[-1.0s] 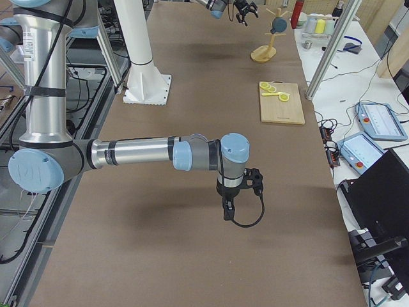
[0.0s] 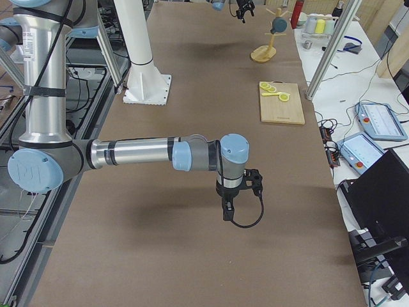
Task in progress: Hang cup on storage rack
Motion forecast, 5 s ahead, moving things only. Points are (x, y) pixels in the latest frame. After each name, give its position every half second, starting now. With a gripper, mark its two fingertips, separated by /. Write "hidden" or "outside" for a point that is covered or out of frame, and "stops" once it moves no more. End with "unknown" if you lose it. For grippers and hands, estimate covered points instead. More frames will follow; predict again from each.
robot's left gripper: (252, 18)/(244, 25) (250, 13)/(244, 19) (246, 6)/(242, 12) (239, 6)/(236, 11) (233, 4)/(232, 11) (234, 2)/(232, 8) outside/(231, 3) stops

